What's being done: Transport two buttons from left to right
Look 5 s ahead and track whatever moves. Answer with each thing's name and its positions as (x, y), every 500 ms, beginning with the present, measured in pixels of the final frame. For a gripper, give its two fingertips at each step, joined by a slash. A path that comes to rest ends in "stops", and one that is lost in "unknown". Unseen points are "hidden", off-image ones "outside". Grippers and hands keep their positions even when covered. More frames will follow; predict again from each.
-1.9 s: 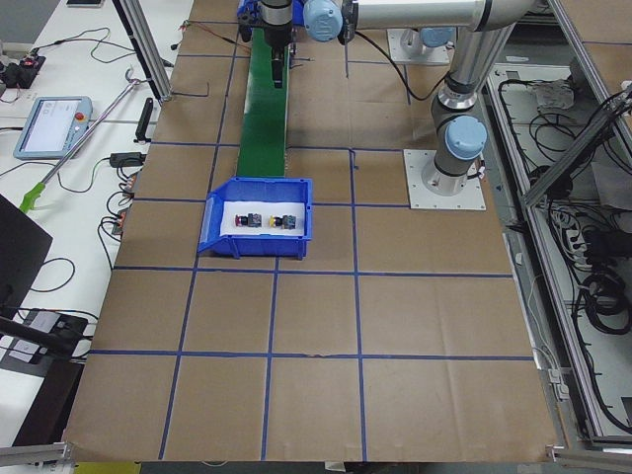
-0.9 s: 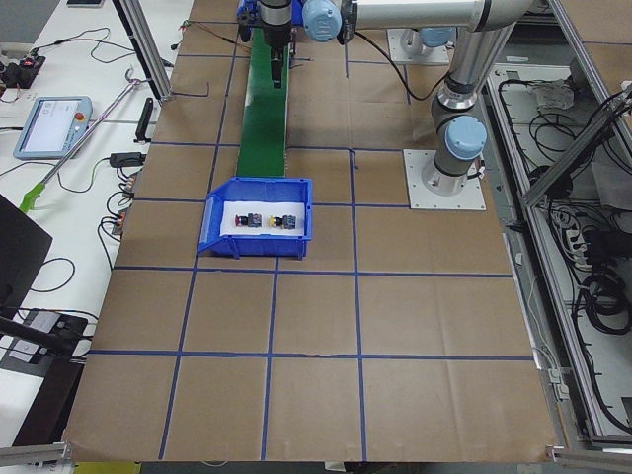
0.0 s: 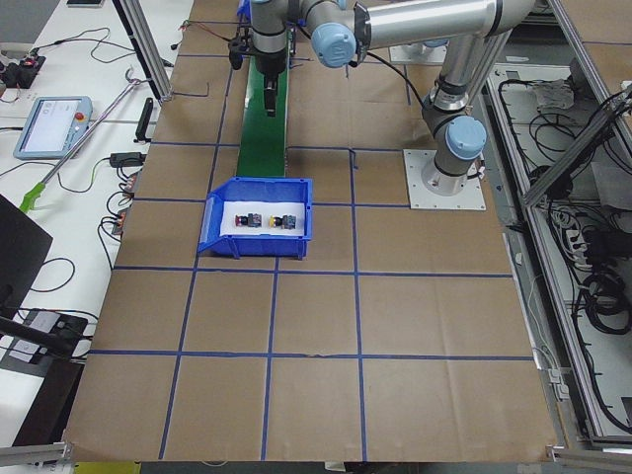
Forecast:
yellow push button: (282, 222) (282, 222) (282, 222) (282, 222) (282, 222) (282, 222) (282, 222) (276, 216) (267, 208) (258, 198) (242, 164)
robot's left gripper: (272, 119)/(274, 96) (272, 163)/(274, 137) (267, 195)/(269, 169) (269, 212)/(271, 187) (274, 224)/(275, 199) (279, 233)/(279, 208) (282, 233)/(283, 209) (284, 229)/(284, 215) (278, 225)/(278, 214) (261, 207)/(261, 195) (242, 170)/(243, 159)

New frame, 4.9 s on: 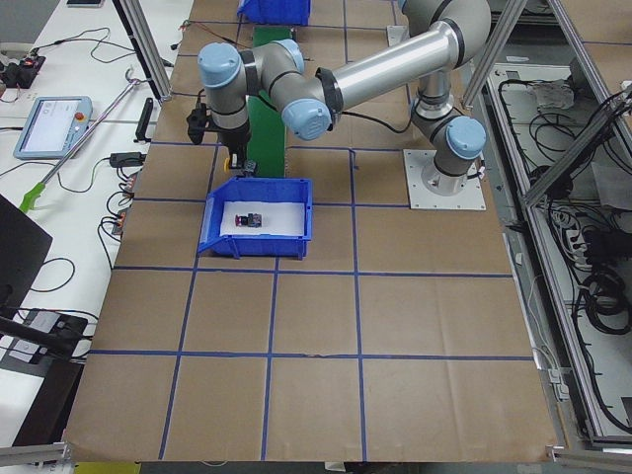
yellow push button: (241, 166) (247, 151) (253, 136) (258, 127) (261, 134) (263, 141) (264, 140) (265, 136) (265, 131) (265, 127) (265, 122)
robot's left gripper: (244, 178)/(245, 166) (241, 125)/(241, 115) (254, 121)/(253, 112) (263, 140)/(262, 131) (266, 152)/(265, 143) (262, 153)/(261, 136) (255, 128)/(253, 107) (259, 116)/(257, 94) (251, 148)/(251, 124) (254, 191)/(256, 164) (255, 212)/(258, 186)

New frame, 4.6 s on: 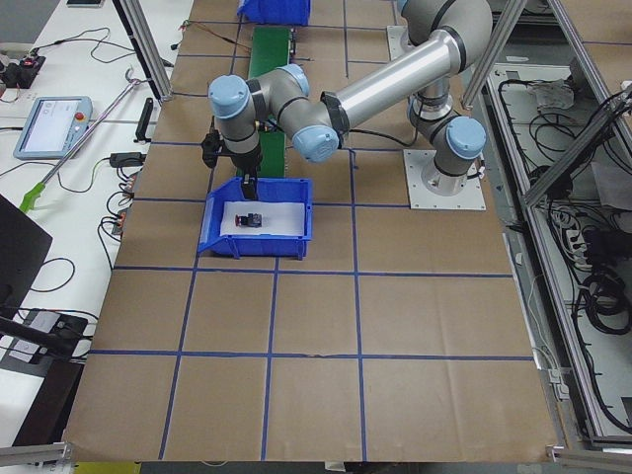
yellow push button: (265, 125) (265, 121) (265, 116) (266, 112) (266, 107) (267, 103) hidden hidden hidden (268, 89) hidden
red push button: (248, 220) (248, 220) (248, 220) (247, 219) (245, 217) (243, 214) (248, 192) (253, 170) (257, 151) (261, 131) (261, 136)
robot's left gripper: (255, 198)/(257, 171) (256, 217)/(258, 191) (255, 228)/(257, 204) (252, 234)/(254, 210) (251, 229)/(252, 215) (246, 222)/(247, 212) (249, 202)/(250, 191) (256, 177)/(258, 166) (256, 143)/(258, 133) (262, 131)/(264, 122) (268, 143)/(270, 134)

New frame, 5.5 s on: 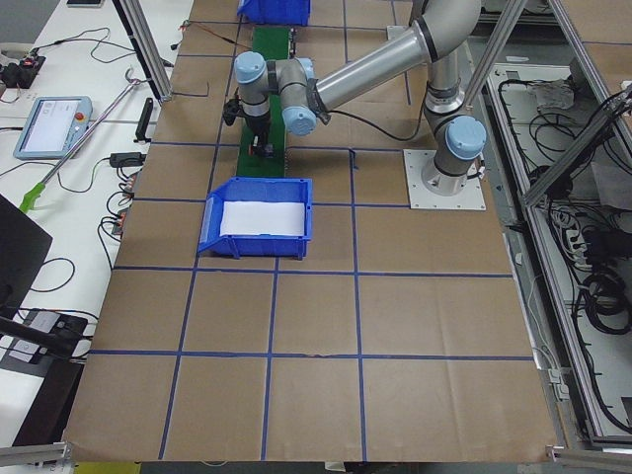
yellow push button: hidden hidden hidden hidden (270, 69) (270, 65) (270, 62) (270, 60) (271, 57) (271, 54) hidden
red push button: (261, 150) (260, 150) (259, 149) (259, 148) (259, 144) (260, 140) (260, 136) (260, 133) (261, 129) (261, 125) (261, 122)
robot's left gripper: (263, 156)/(265, 148) (260, 158)/(262, 150) (256, 158)/(261, 144) (250, 144)/(256, 123) (260, 115)/(264, 94) (280, 102)/(282, 82) (286, 100)/(288, 80) stops
robot's right gripper: outside (287, 2)/outside (283, 1)/outside (279, 2)/outside (274, 13)/(278, 1) (269, 21)/(274, 9) (265, 30)/(269, 17) (264, 34)/(268, 21) (264, 37)/(268, 24) stops

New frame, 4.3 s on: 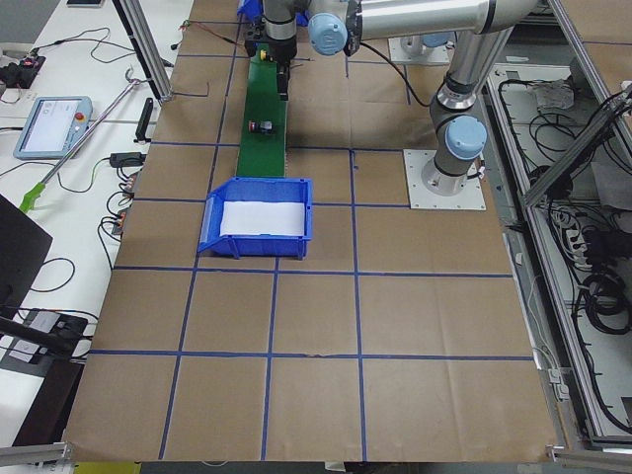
red push button: (261, 126) (261, 123) (261, 120) (261, 116) (261, 113) (262, 109) (262, 105) (262, 101) (263, 98) (263, 95) (264, 91)
robot's right gripper: (265, 38)/(269, 26) (266, 40)/(269, 28) (266, 46)/(270, 34) (267, 52)/(271, 39) (272, 53)/(274, 44) (267, 38)/(268, 32) (263, 1)/outside outside outside outside (292, 5)/(292, 0)

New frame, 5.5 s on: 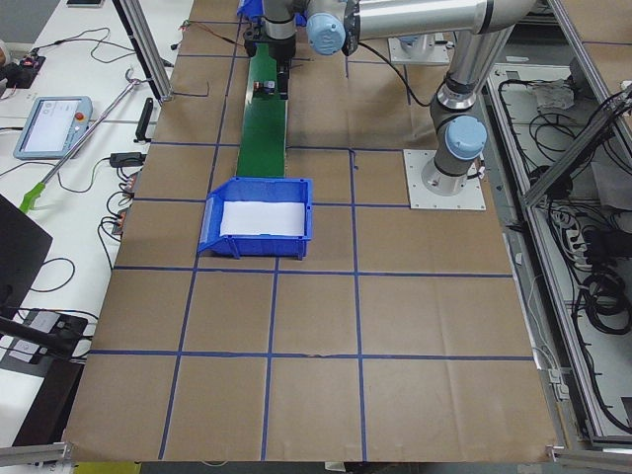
red push button: (264, 87) (265, 84) (265, 80) (265, 76) (265, 72) (266, 68) (266, 65) (267, 62) (267, 58) (267, 55) (267, 51)
robot's right gripper: (293, 6)/(293, 0) (292, 3)/outside outside outside outside outside (276, 4)/outside (276, 5)/outside (275, 7)/outside (275, 15)/(277, 2) (274, 24)/(275, 10)

